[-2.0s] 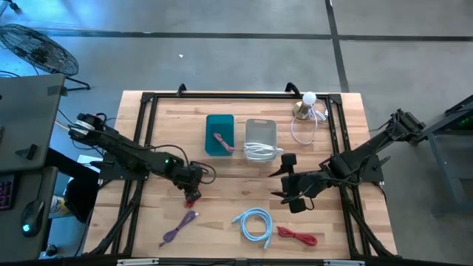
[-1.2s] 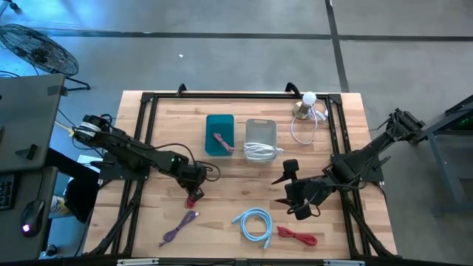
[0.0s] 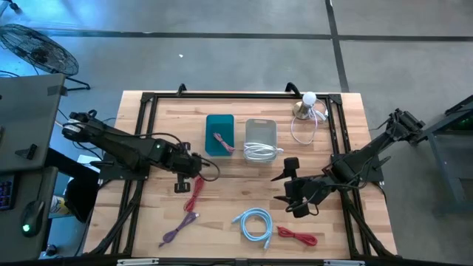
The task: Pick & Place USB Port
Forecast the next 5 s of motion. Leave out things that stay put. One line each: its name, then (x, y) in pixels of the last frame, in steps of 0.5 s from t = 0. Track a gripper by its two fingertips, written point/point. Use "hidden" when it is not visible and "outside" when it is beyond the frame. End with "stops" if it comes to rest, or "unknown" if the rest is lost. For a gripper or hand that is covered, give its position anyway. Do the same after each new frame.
red bundled cable: (194, 194) (194, 194) (194, 194) (194, 194) (194, 194) (194, 194) (194, 194) (194, 191) (194, 188) (215, 169) (213, 142)
robot's left gripper: (193, 170)/(193, 171) (191, 172)/(191, 172) (190, 168)/(191, 177) (196, 176)/(200, 184) (193, 179)/(197, 187) (194, 184)/(198, 191) (195, 189)/(199, 196) (193, 190)/(196, 195) (198, 188)/(198, 189) (210, 171)/(210, 172) (204, 144)/(204, 145)
robot's right gripper: (274, 196)/(272, 181) (275, 198)/(273, 183) (276, 199)/(274, 184) (279, 201)/(275, 187) (282, 203)/(276, 189) (282, 203)/(276, 189) (282, 204)/(276, 190) (283, 205)/(277, 191) (282, 203)/(276, 189) (280, 200)/(275, 186) (273, 190)/(271, 175)

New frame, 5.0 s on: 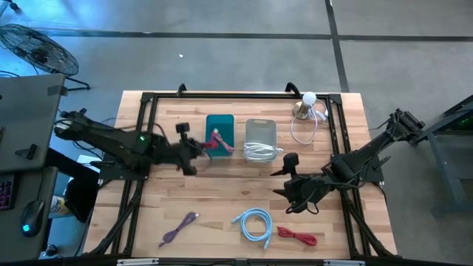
red bundled cable: (213, 142) (211, 129) (214, 126) (219, 129) (221, 131) (223, 134) stops
robot's left gripper: (204, 144)/(204, 145) (208, 130)/(208, 131) (214, 128)/(214, 129) (218, 129)/(218, 130) (221, 132)/(221, 133) (223, 134)/(222, 136) (223, 132)/(222, 138) (217, 135)/(215, 143) (196, 157)/(194, 164) (196, 171)/(193, 178) (197, 167)/(195, 175)
robot's right gripper: (273, 190)/(271, 175) (268, 181)/(267, 166) (266, 174)/(265, 160) (266, 174)/(266, 159) (266, 174)/(265, 159) (266, 174)/(266, 159) (266, 174)/(266, 159) (269, 174)/(268, 159) (269, 174)/(269, 159) (269, 180)/(268, 165) (268, 184)/(267, 169)

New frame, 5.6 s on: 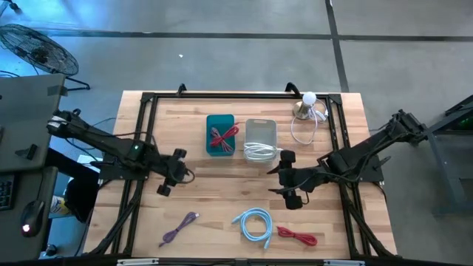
robot's left gripper: (189, 175)/(186, 182) (180, 194)/(178, 201) (185, 212)/(183, 219) (180, 213)/(180, 219) (186, 214)/(185, 221) (184, 214)/(183, 221) (184, 213)/(183, 220) (188, 207)/(188, 214) (188, 207)/(187, 214) (184, 205)/(183, 212) (187, 209)/(186, 216)
robot's right gripper: (269, 189)/(268, 174) (271, 191)/(269, 176) (273, 195)/(271, 180) (276, 201)/(273, 186) (276, 201)/(274, 185) (277, 200)/(275, 185) (280, 204)/(277, 189) stops

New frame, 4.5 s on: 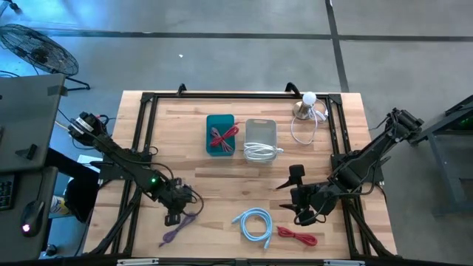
purple bundled cable: (179, 228) (179, 228) (179, 228) (179, 228) (179, 228) (179, 228) (179, 228) (179, 228) (179, 228) (178, 228) (186, 215)
robot's left gripper: (184, 205)/(183, 212) (187, 209)/(186, 216) (186, 209)/(186, 216) (183, 211)/(182, 218) (187, 218)/(186, 225) (182, 218)/(180, 225) (184, 216)/(183, 223) (187, 216)/(186, 222) (186, 217)/(185, 224) (185, 220)/(185, 221) (192, 210)/(192, 210)

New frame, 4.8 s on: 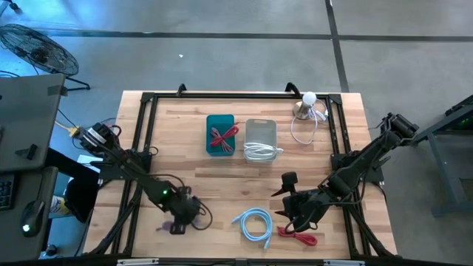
purple bundled cable: (180, 222) (194, 203) (203, 167) (211, 141) (220, 129) (221, 126) (221, 129) stops
robot's left gripper: (190, 216)/(190, 216) (199, 195)/(199, 195) (203, 156)/(203, 156) (216, 130)/(216, 130) (222, 124)/(222, 124) (223, 121)/(223, 121) (225, 124)/(225, 124) (224, 126)/(224, 126) (224, 127)/(224, 128) (216, 120)/(216, 122) (189, 154)/(189, 156)

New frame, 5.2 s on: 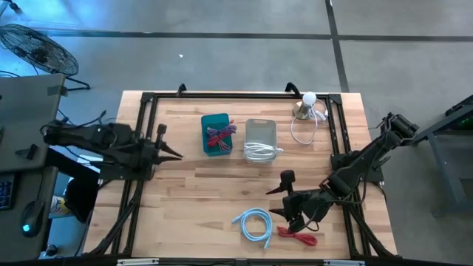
light blue coiled cable: (255, 225) (255, 225) (255, 225) (255, 225) (255, 225) (255, 226) (255, 229) (252, 224) (246, 215) (245, 190) (249, 148)
robot's left gripper: (183, 157)/(183, 159) (187, 165)/(186, 167) (191, 169)/(191, 171) stops
robot's right gripper: (269, 209)/(267, 194) (268, 206)/(266, 192) (267, 211)/(265, 197) (264, 215)/(263, 202) (262, 220)/(261, 208) (262, 220)/(261, 207) (262, 223)/(261, 211) (257, 215)/(257, 214) (249, 205)/(249, 204) (250, 178)/(250, 178) (260, 135)/(260, 135)

